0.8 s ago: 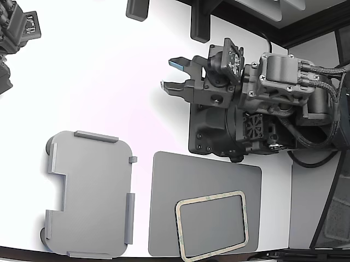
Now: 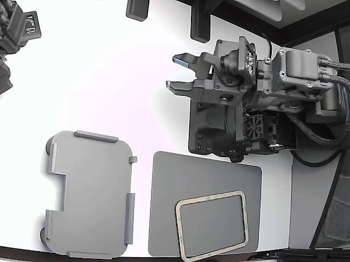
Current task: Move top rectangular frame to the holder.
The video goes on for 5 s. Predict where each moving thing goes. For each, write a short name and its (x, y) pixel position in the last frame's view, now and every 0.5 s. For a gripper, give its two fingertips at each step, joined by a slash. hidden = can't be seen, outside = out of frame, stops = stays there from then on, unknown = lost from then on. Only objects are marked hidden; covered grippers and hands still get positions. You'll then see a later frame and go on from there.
beige rectangular frame: (212, 225) (212, 225) (212, 225) (212, 225) (212, 225) (212, 225) (213, 228) (192, 231) (153, 228) (106, 208) (100, 198)
right gripper: (167, 85)/(173, 59) (180, 149)/(183, 123) (194, 214)/(193, 187) (203, 215)/(201, 194) (201, 210)/(199, 191) (198, 204)/(197, 194) (200, 204)/(199, 200) (192, 202)/(191, 198) (171, 196)/(171, 193) (136, 190)/(137, 187) (130, 182)/(131, 180)

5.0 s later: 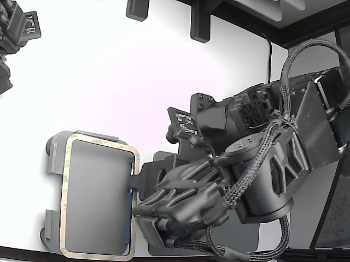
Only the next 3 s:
beige rectangular frame: (100, 198) (94, 193) (94, 194) stops
right gripper: (130, 182)/(131, 180) (125, 177)/(126, 175) (124, 179)/(125, 176) (125, 156)/(131, 151) (127, 116)/(143, 108) (137, 91)/(154, 77) (158, 87)/(166, 65)

